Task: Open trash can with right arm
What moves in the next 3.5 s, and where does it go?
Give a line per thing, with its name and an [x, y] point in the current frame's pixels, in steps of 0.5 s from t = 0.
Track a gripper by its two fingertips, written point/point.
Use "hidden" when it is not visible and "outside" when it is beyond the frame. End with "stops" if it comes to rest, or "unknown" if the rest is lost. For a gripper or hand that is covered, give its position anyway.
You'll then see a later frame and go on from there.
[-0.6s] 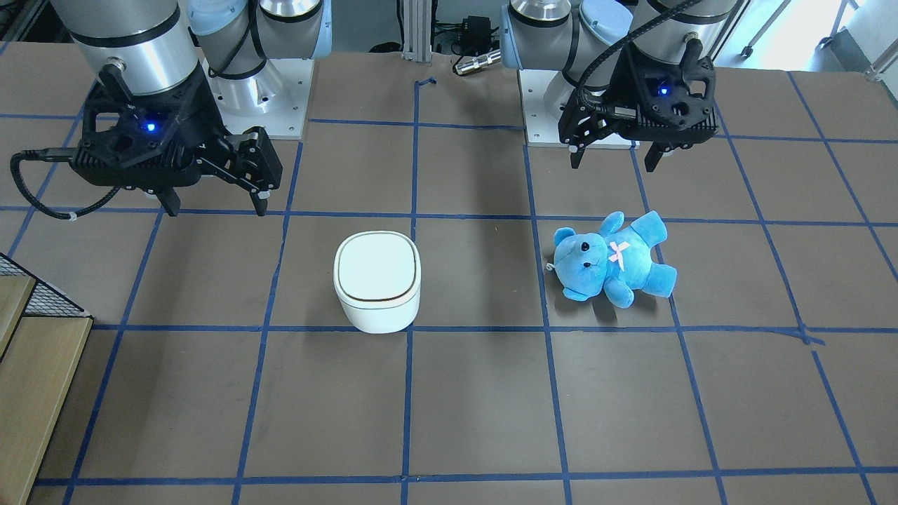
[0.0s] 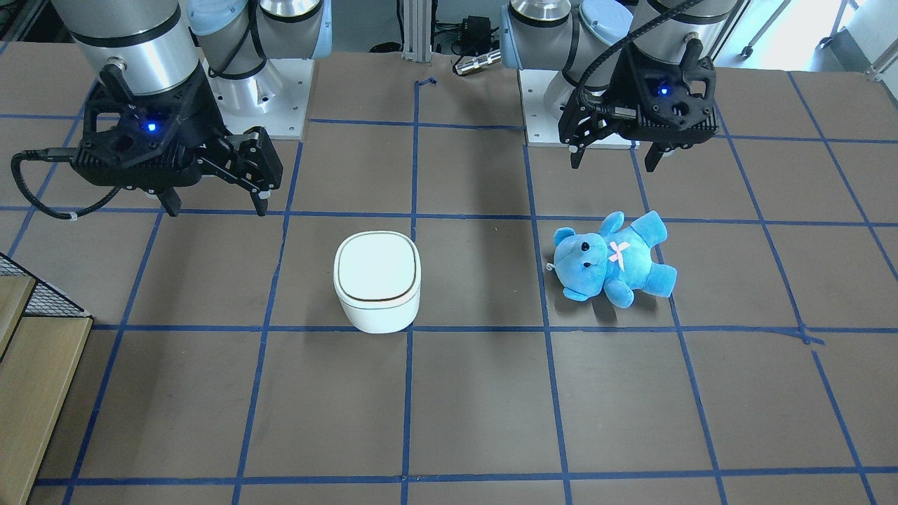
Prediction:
white trash can lid: [376, 265] [376, 265] [376, 265] [376, 265] [377, 264] [380, 262] [386, 257] [394, 248]
robot's right gripper: [259, 210]/[179, 209] [276, 225]/[210, 225] [324, 249]/[323, 249] [346, 262]/[346, 262] [348, 262]/[348, 262] [348, 264]/[348, 264] [349, 240]/[317, 238] [296, 211]/[220, 206]

